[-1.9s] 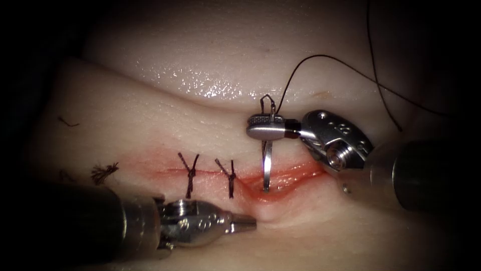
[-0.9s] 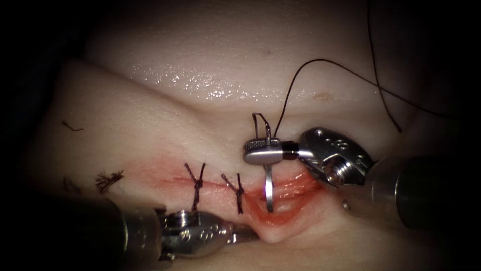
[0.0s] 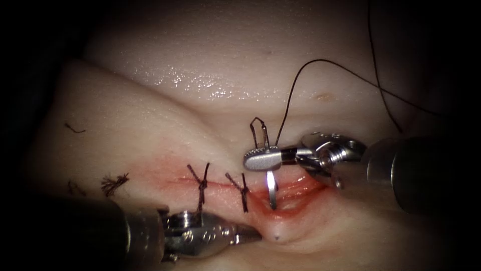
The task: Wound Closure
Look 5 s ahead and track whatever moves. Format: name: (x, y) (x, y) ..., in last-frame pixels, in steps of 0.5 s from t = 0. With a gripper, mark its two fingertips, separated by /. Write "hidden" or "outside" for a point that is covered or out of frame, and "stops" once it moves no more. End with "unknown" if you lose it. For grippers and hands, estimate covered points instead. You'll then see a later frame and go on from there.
curved metal suture needle: (271, 179) (274, 181) (272, 189) (274, 179) (274, 170) (271, 162) (272, 175) (273, 189) (267, 209) (256, 233) (256, 244)
left gripper: (262, 235)/(260, 239) (262, 235)/(261, 240) (256, 223)/(255, 230) (263, 225)/(263, 233) (269, 220)/(270, 234) (271, 189)/(276, 229) (279, 194)/(283, 224) (287, 200)/(290, 220) (283, 217)/(285, 233) (267, 247)/(267, 263) (265, 264)/(263, 270)
right gripper: (243, 163)/(245, 155) (247, 168)/(248, 161) (243, 184)/(244, 181) (255, 164)/(252, 167) (271, 145)/(265, 154) (310, 135)/(304, 140) (310, 140)/(304, 136) (311, 146)/(305, 131) (307, 168)/(303, 137) (283, 201)/(281, 152) (258, 209)/(258, 160)

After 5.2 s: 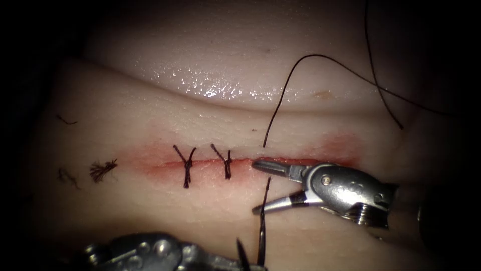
curved metal suture needle: (258, 248) (238, 245) (217, 234) (215, 220) (198, 190) (176, 156) (155, 122) (182, 191) (160, 137) (121, 97) (109, 96)
black suture thread: (348, 81) (346, 84) (343, 90) (330, 115) (317, 119) (305, 117) (292, 114) (287, 142) (284, 127) (278, 119) (275, 119)
left gripper: (266, 270)/(264, 270) (247, 270)/(246, 270) (220, 260)/(221, 270) (212, 266)/(216, 270) (194, 237)/(199, 247) (173, 199)/(179, 218) (151, 161)/(159, 188) (175, 239)/(182, 253) (157, 176)/(165, 196) (118, 129)/(125, 150) (106, 125)/(113, 144)
right gripper: (253, 212)/(253, 164) (242, 203)/(242, 190) (252, 201)/(252, 194) (251, 235)/(252, 227) (251, 228)/(253, 219) (253, 208)/(255, 200) (256, 187)/(257, 180) outside (273, 249)/(280, 187) (275, 212)/(285, 159) (268, 189)/(274, 165)

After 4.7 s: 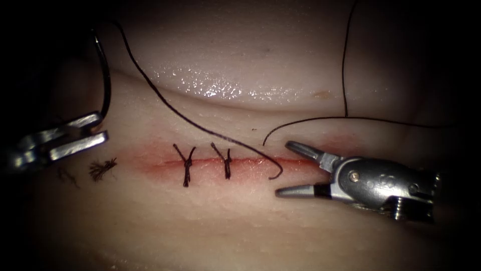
curved metal suture needle: (104, 86) (112, 102) (141, 152) (132, 168) hidden hidden (29, 139) (58, 154) (101, 165) (119, 170) (119, 171)
black suture thread: (274, 117) (275, 120) (271, 148) (268, 163) (258, 164) (247, 160) (244, 158) (244, 161) (244, 169) (240, 171) (232, 169)
left gripper: (101, 117)/(107, 136) (109, 130)/(116, 150) (143, 186)/(152, 203) (130, 206)/(139, 225) outside outside (15, 171)/(21, 186) (48, 186)/(55, 202) (96, 197)/(104, 214) (116, 202)/(124, 218) (117, 202)/(126, 218)
right gripper: (276, 193)/(287, 145) (262, 187)/(265, 179) outside (274, 270)/(277, 243) (303, 266)/(308, 221) (312, 237)/(320, 179) (274, 194)/(281, 162) (263, 185)/(265, 178) outside outside outside

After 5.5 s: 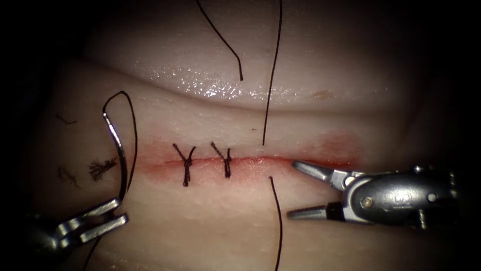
curved metal suture needle: (120, 171) (120, 171) (121, 172) (122, 172) (124, 173) (120, 174) (125, 172) (131, 170) (132, 173) (134, 178) (136, 179)
black suture thread: (224, 167) (224, 168) (223, 170) (215, 182) (213, 187) (213, 188) (213, 187) (213, 187) (213, 189) (212, 193) (210, 194)
left gripper: (119, 202)/(128, 218) (119, 203)/(128, 219) (119, 204)/(128, 220) (121, 204)/(129, 220) (123, 206)/(132, 222) (118, 206)/(127, 223) (123, 206)/(131, 223) (129, 204)/(137, 222) (130, 207)/(138, 224) (132, 211)/(140, 227) (134, 212)/(143, 228)
right gripper: (287, 215)/(292, 164) (276, 208)/(280, 171) (282, 213)/(283, 200) outside outside (288, 245)/(293, 188) (272, 203)/(276, 151) (261, 188)/(262, 164) (258, 216)/(259, 209) (253, 268)/(254, 260) outside

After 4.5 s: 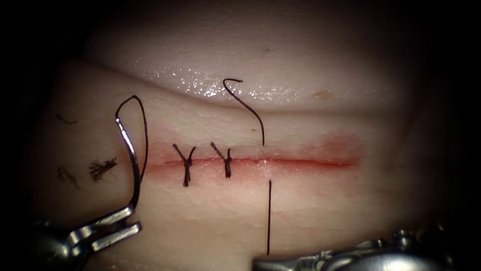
curved metal suture needle: (134, 178) (136, 179) (139, 179) (138, 183) (136, 186) (140, 189) (140, 190) (140, 190) (143, 191) (148, 182) (148, 147)
left gripper: (132, 211)/(140, 227) (134, 212)/(143, 228) (138, 212)/(146, 229) (136, 216)/(145, 234) (134, 219)/(143, 236) (140, 223)/(148, 239) (139, 225)/(147, 241) (139, 225)/(147, 241) (143, 226)/(151, 242) (144, 217)/(150, 235) (139, 178)/(140, 199)
right gripper: (253, 268)/(254, 260) outside outside outside (307, 190)/(314, 139) (272, 129)/(290, 97) (246, 103)/(263, 83) (242, 95)/(244, 91) (249, 79)/(252, 74) (258, 79)/(266, 66) (274, 87)/(292, 57)

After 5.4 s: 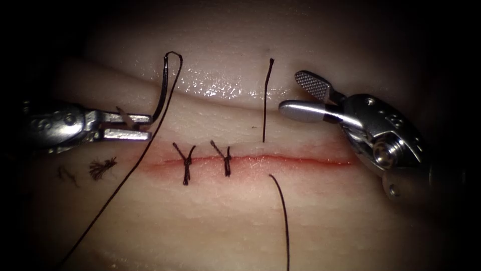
curved metal suture needle: (156, 105) (150, 77) (138, 99) (134, 107) stops
black suture thread: (200, 185) (195, 181) (195, 181) (195, 181) (195, 181) (195, 181) (195, 181) (195, 181) (193, 181) stops
left gripper: (152, 120)/(151, 136) (149, 84)/(149, 103) (98, 62)/(112, 95) (109, 72)/(127, 133) (176, 118)/(187, 190) (264, 185)/(263, 233) (290, 220)/(284, 249) (301, 239)/(293, 258) (301, 246)/(294, 261) (301, 254)/(296, 264) (291, 242)/(287, 251)
right gripper: (280, 108)/(296, 76) (284, 120)/(301, 87) (302, 124)/(317, 90) (314, 132)/(328, 93) (328, 137)/(342, 93) (348, 137)/(361, 93) (347, 143)/(361, 97) (341, 155)/(353, 107) (331, 172)/(339, 119) (321, 188)/(325, 131) (289, 202)/(286, 145)

